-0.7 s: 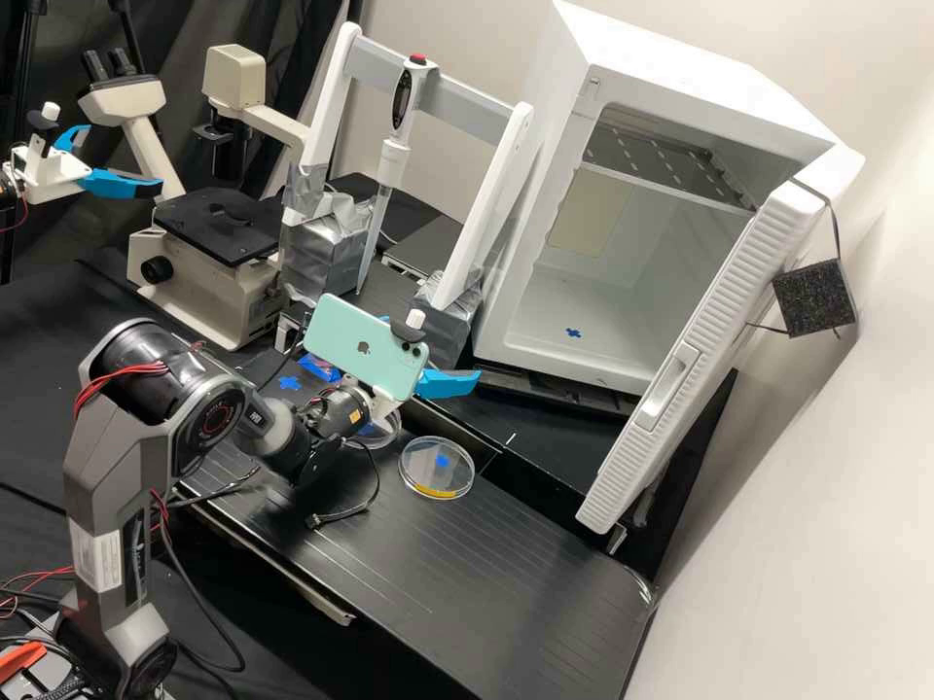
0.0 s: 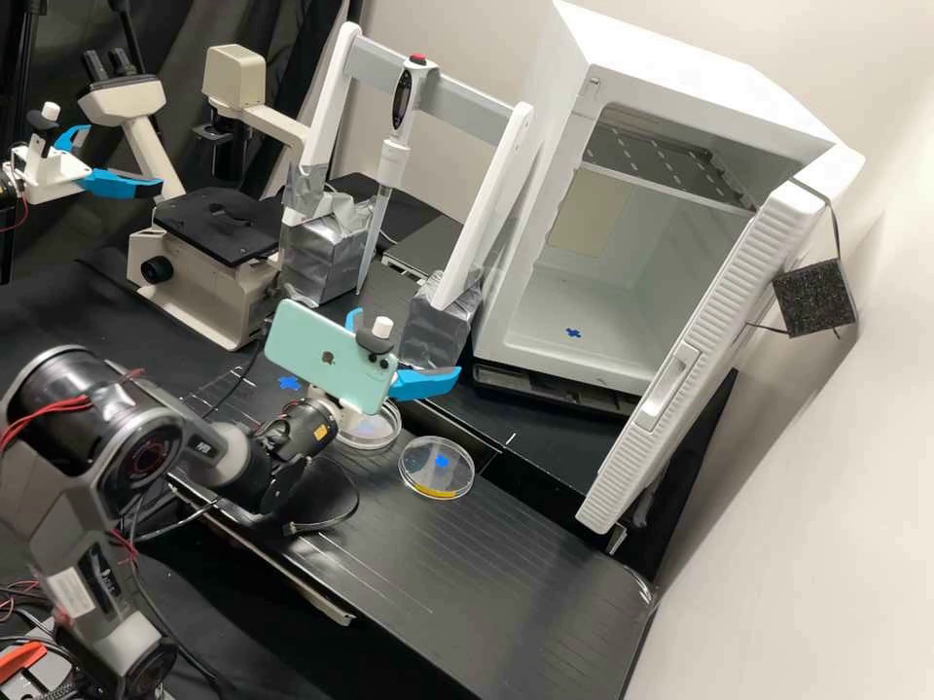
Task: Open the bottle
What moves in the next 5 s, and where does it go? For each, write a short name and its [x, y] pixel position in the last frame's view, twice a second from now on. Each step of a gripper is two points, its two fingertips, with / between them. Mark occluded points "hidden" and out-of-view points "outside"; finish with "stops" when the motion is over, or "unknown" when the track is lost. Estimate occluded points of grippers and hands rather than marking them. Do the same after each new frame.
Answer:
white bottle cap: hidden hidden [327, 340] [327, 340] [327, 340] [327, 340] [327, 339] [327, 336] [336, 330] [306, 346] [280, 365]
robot's right gripper: [463, 375]/[361, 312] [395, 336]/[282, 296] [355, 318]/[340, 313] [352, 320]/[337, 315] [352, 321]/[337, 316] [352, 321]/[337, 316] [351, 323]/[336, 318] [348, 317]/[333, 313] [359, 316]/[344, 310] [329, 332]/[312, 326] [300, 347]/[283, 342]

